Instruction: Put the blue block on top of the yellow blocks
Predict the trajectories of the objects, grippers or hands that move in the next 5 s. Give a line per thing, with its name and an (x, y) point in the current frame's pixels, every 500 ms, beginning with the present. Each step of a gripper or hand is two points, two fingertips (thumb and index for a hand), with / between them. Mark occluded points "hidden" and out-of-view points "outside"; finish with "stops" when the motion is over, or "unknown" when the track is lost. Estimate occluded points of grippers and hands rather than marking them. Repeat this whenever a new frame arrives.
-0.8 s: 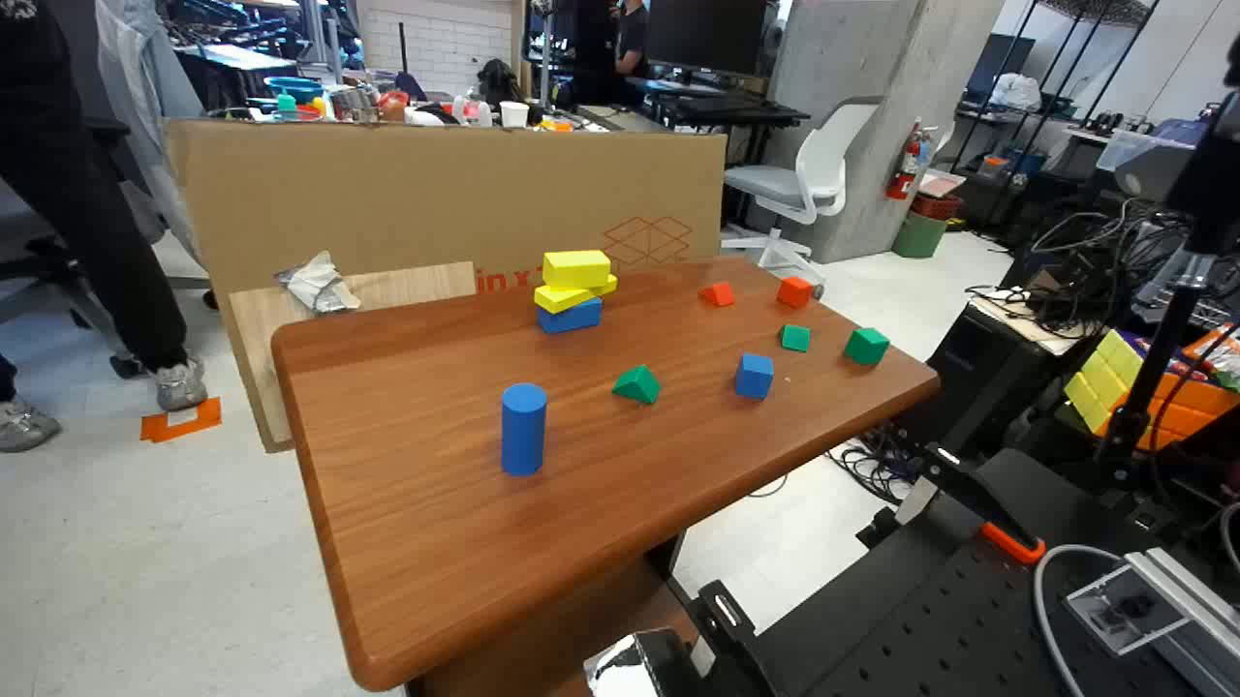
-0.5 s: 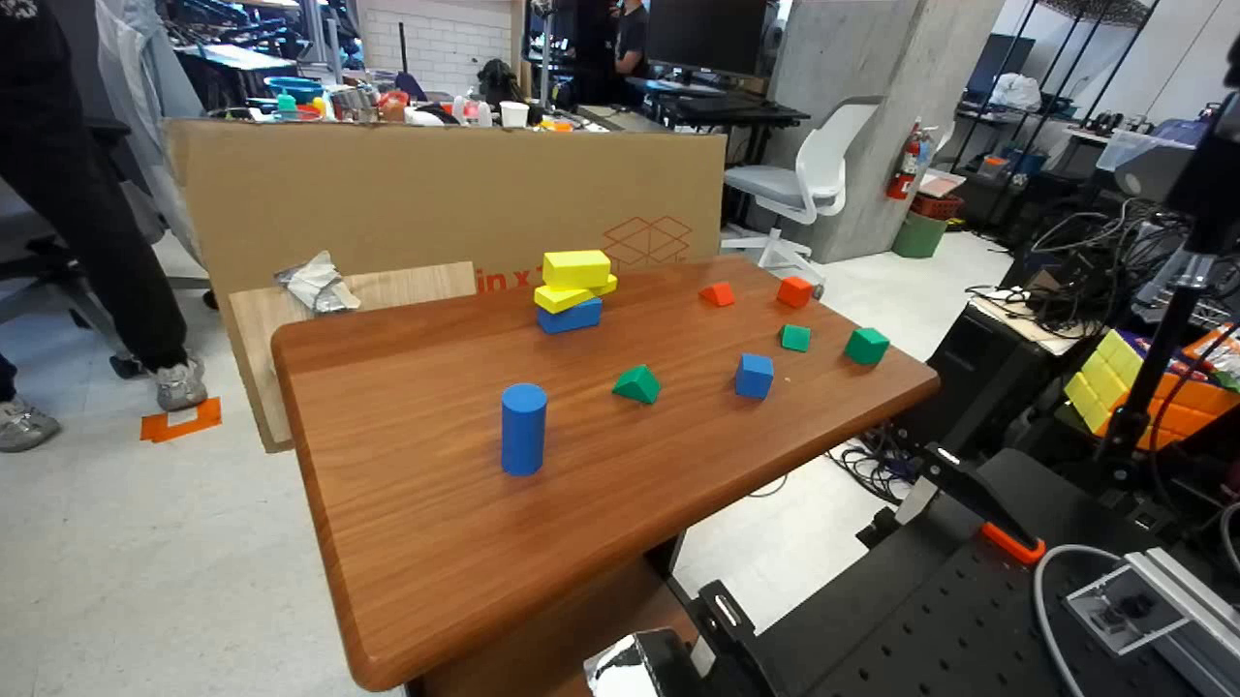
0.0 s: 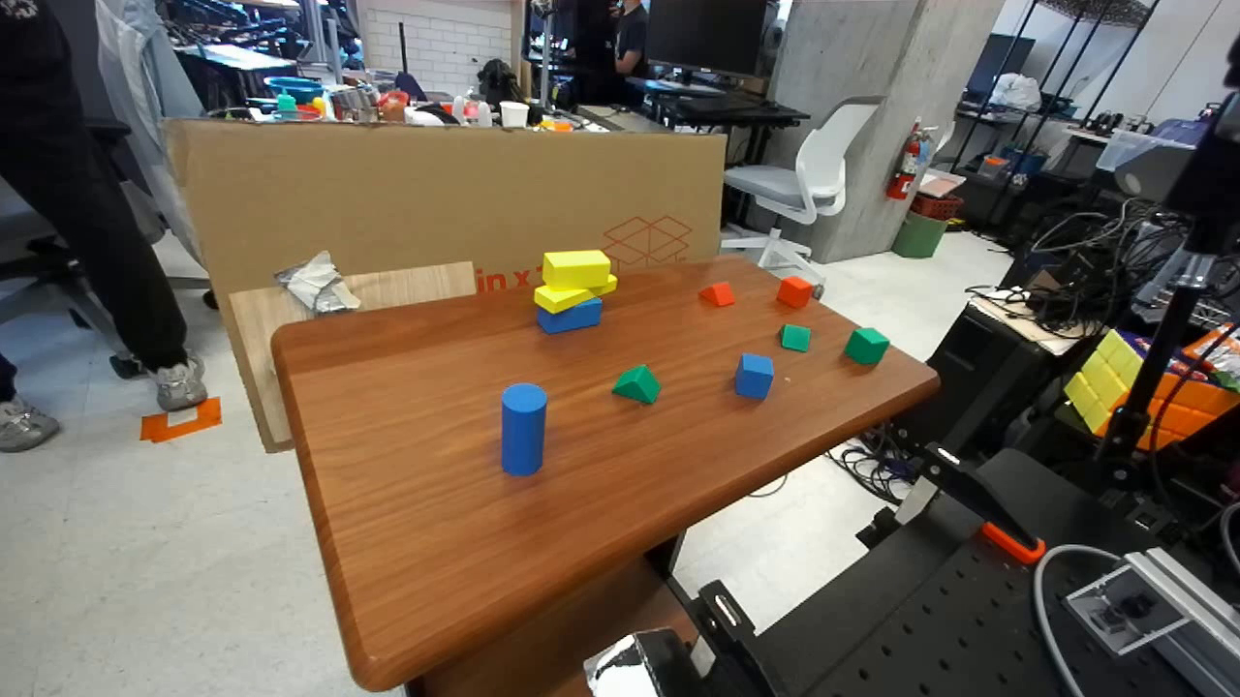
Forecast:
blue cube: (754, 376) (754, 376) (754, 376) (754, 376) (754, 376) (754, 376) (754, 376) (754, 376) (749, 362) (739, 328) (728, 294)
gripper: outside outside outside (1109, 159)/(1046, 181) (980, 198)/(902, 213) (930, 263)/(848, 270) (873, 312)/(783, 302) (827, 364)/(735, 354) (792, 384)/(716, 377) (756, 385)/(725, 383) (736, 306)/(701, 303)

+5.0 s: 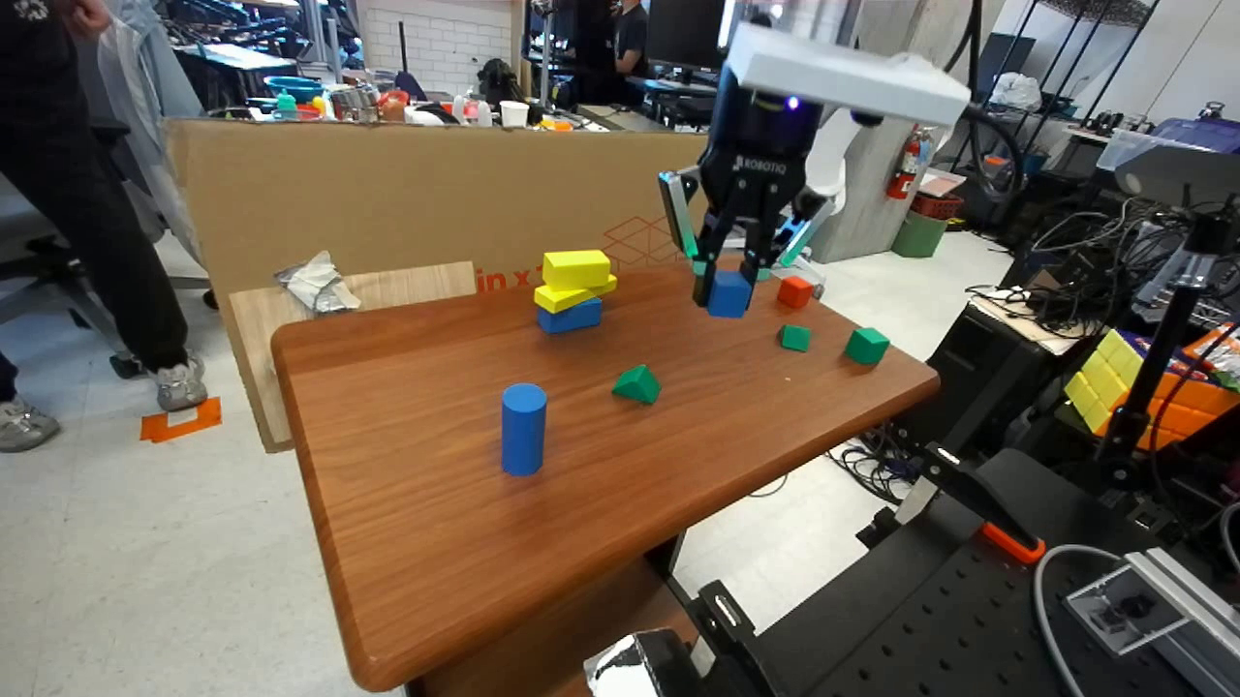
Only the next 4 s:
blue cube: (728, 294) (716, 167) (684, 130) (649, 188) (616, 199) (602, 213) (592, 224) (589, 232) (586, 240)
human hand on the left: (105, 21)/(93, 33) (94, 16)/(88, 26) (122, 27)/(128, 41) (142, 30)/(138, 43) (174, 37)/(172, 50) (174, 37)/(171, 52) (174, 37)/(170, 52) outside outside
human hand on the right: outside outside (1211, 469)/(1209, 490) outside outside outside (1209, 492)/(1188, 521) outside outside
gripper: (736, 306)/(701, 303) (721, 170)/(686, 172) (685, 140)/(656, 143) (652, 197)/(625, 200) (619, 207)/(591, 210) (603, 220)/(575, 222) (594, 239)/(567, 242) (596, 246)/(561, 249) (604, 222)/(527, 228)

